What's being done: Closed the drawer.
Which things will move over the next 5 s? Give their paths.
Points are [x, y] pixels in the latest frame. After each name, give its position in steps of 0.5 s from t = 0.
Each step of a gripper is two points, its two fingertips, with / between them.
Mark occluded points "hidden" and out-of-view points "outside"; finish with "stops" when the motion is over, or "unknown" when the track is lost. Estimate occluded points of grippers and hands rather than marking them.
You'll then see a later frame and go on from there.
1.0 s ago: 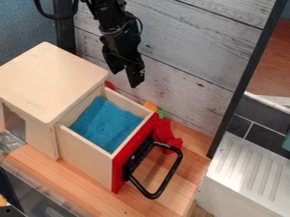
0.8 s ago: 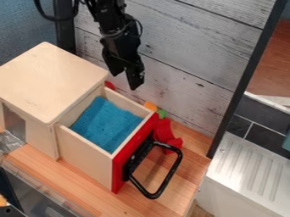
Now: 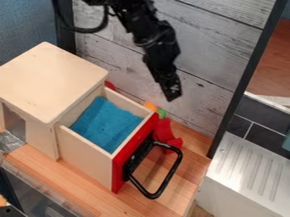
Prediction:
wooden drawer with red front and black handle: [114, 140] [114, 140] [114, 140] [114, 140] [114, 140] [112, 138] [103, 132] [88, 123] [70, 111] [65, 108] [65, 108]
black robot gripper: [158, 82]/[174, 99] [196, 114]/[207, 130] [200, 145]/[211, 159] [193, 190]/[203, 198] [182, 209]/[192, 214] [170, 199]/[181, 210] [156, 204]/[166, 215] [133, 198]/[144, 209] [115, 181]/[126, 191] [112, 176]/[123, 186] [115, 179]/[126, 190]

